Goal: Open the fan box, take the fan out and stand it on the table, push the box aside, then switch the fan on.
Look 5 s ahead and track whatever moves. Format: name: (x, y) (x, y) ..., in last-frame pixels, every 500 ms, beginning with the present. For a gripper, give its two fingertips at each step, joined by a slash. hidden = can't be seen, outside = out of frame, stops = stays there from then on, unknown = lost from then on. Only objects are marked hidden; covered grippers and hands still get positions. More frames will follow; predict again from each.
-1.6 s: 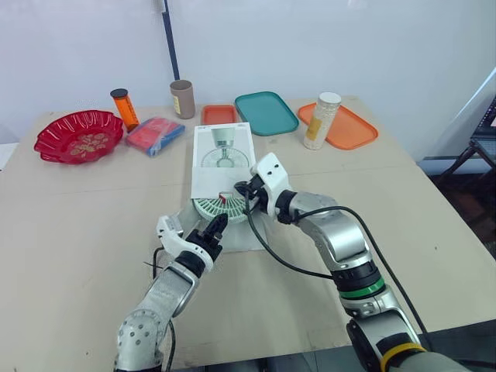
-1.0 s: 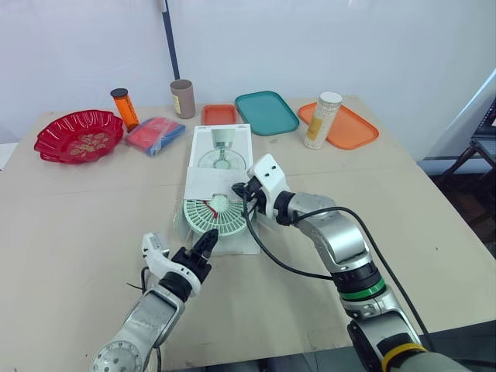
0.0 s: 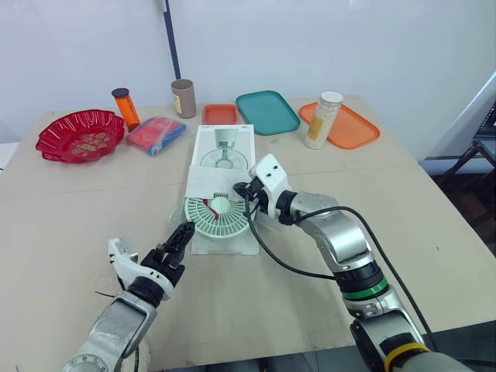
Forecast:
mint green desk fan: (219, 205) (220, 205) (220, 205) (220, 206) (218, 210) (212, 223) (204, 235) (198, 244) stops
left gripper: (191, 222)/(195, 225) (196, 217)/(199, 220) (200, 212)/(204, 216) (201, 213)/(203, 217) (197, 219)/(200, 223) (188, 236)/(190, 240) (180, 252)/(182, 256) (169, 264)/(171, 268) (146, 263)/(148, 267) (122, 263)/(125, 266) (89, 274)/(119, 273)

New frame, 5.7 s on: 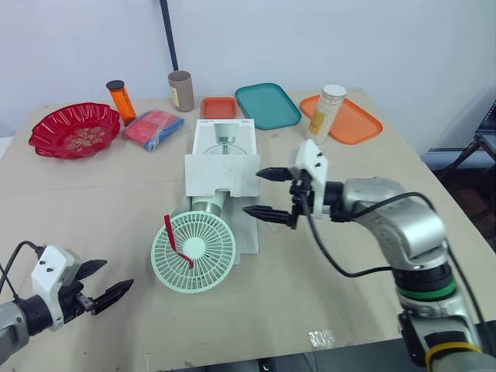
mint green desk fan: (197, 243) (197, 243) (197, 243) (198, 243) (200, 242) (201, 242) (201, 242) (201, 241) (200, 239) (199, 234) (197, 228)
white cardboard fan box: (223, 182) (223, 182) (223, 182) (223, 182) (223, 182) (223, 182) (223, 182) (221, 183) (220, 185) (219, 189) (217, 192)
left gripper: (108, 261)/(134, 280) (121, 245)/(141, 273) (133, 222)/(147, 257) (156, 218)/(165, 255) (173, 223)/(177, 257) (183, 226)/(184, 255) (194, 229)/(190, 253) (192, 229)/(188, 249) (189, 227)/(185, 245) (187, 218)/(182, 243) (184, 208)/(179, 242)
right gripper: (255, 174)/(242, 209) (282, 197)/(290, 239) (285, 191)/(293, 234) (283, 191)/(287, 231) (281, 193)/(285, 234) (280, 196)/(284, 237) (279, 198)/(284, 239) (279, 198)/(284, 239) (279, 197)/(283, 239) (278, 195)/(282, 237) (277, 194)/(280, 236)

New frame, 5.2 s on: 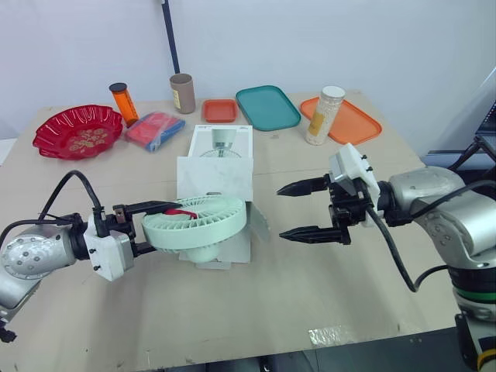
mint green desk fan: (197, 226) (192, 206) (172, 177) (132, 195) (66, 225) (58, 213) (49, 202) (44, 192) (48, 189) (53, 186) (56, 184)
left gripper: (183, 205)/(178, 241) (164, 188)/(181, 222) (139, 178)/(167, 205) (97, 200)/(130, 219) (33, 223)/(66, 248) (24, 211)/(54, 233) (15, 199)/(42, 217) (9, 190)/(34, 204) (18, 188)/(44, 202) (26, 186)/(54, 200) (31, 186)/(61, 199)
right gripper: (277, 193)/(279, 235) (276, 192)/(278, 234) (274, 195)/(277, 236) (264, 201)/(268, 243) (259, 199)/(264, 243) (254, 191)/(257, 234) (248, 183)/(250, 225) (244, 176)/(244, 218) (244, 174)/(242, 217) stops

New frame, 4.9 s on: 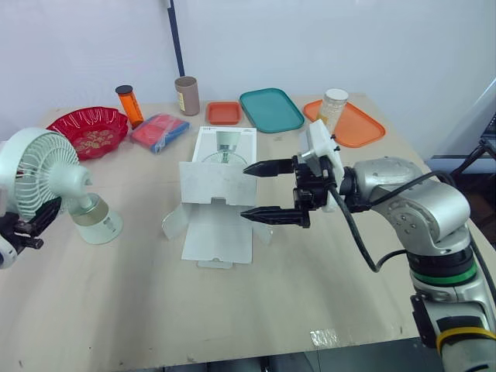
mint green desk fan: (57, 184) (52, 187) (47, 190) (42, 194) (36, 198) (41, 193) stops
left gripper: (33, 184)/(61, 198) (25, 191)/(61, 204) (18, 198)/(62, 209) (11, 204)/(60, 215) (2, 209)/(52, 222) (2, 198)/(53, 212) (0, 195)/(38, 211) (0, 192)/(27, 208) (0, 196)/(25, 213) outside outside
right gripper: (243, 171)/(239, 214) (243, 172)/(240, 215) (244, 174)/(241, 216) (244, 175)/(241, 217) (244, 177)/(242, 219) (242, 178)/(239, 221) (240, 180)/(239, 222) (239, 179)/(237, 222) (235, 183)/(234, 226) stops

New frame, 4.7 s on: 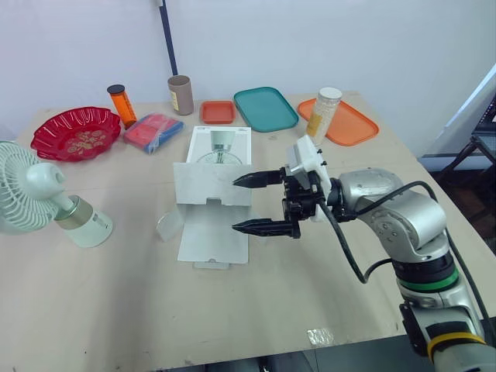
white cardboard fan box: (215, 197) (215, 197) (215, 197) (215, 197) (215, 197) (215, 197) (215, 197) (215, 197) (215, 199) (212, 208) (234, 204)
left gripper: outside outside outside (81, 152)/(122, 181) (113, 204)/(142, 245) (136, 243)/(156, 290) (143, 246)/(162, 291) (147, 244)/(168, 284) (143, 244)/(163, 283) (137, 238)/(157, 274) (144, 229)/(164, 264)
right gripper: (233, 183)/(231, 227) (233, 183)/(232, 227) (234, 184)/(233, 227) (235, 184)/(235, 228) (241, 190)/(238, 231) (249, 191)/(237, 226) (253, 189)/(232, 214) (247, 193)/(230, 209) (242, 197)/(235, 205) (247, 194)/(244, 200) (269, 196)/(266, 202)

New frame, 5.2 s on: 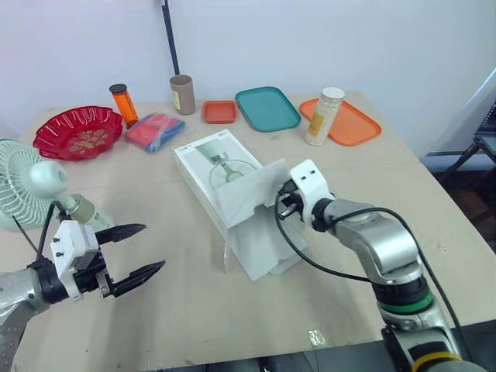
white cardboard fan box: (241, 203) (300, 203) (350, 207) (392, 206) stops
left gripper: (146, 226)/(166, 260) (165, 218)/(180, 254) (181, 220)/(193, 257) (185, 222)/(197, 258) (186, 223)/(197, 259) (190, 220)/(200, 258) (192, 223)/(203, 259) (179, 231)/(195, 265) (131, 260)/(164, 281) (58, 277)/(103, 285) (0, 273)/(29, 280)
right gripper: (277, 197)/(274, 203) (342, 203)/(339, 209) (397, 216)/(394, 222) (432, 222)/(430, 227) (434, 216)/(430, 224) (444, 204)/(426, 221) (443, 192)/(423, 222) (331, 174)/(314, 214) (260, 194)/(256, 239) (245, 193)/(244, 238) (234, 196)/(233, 240)

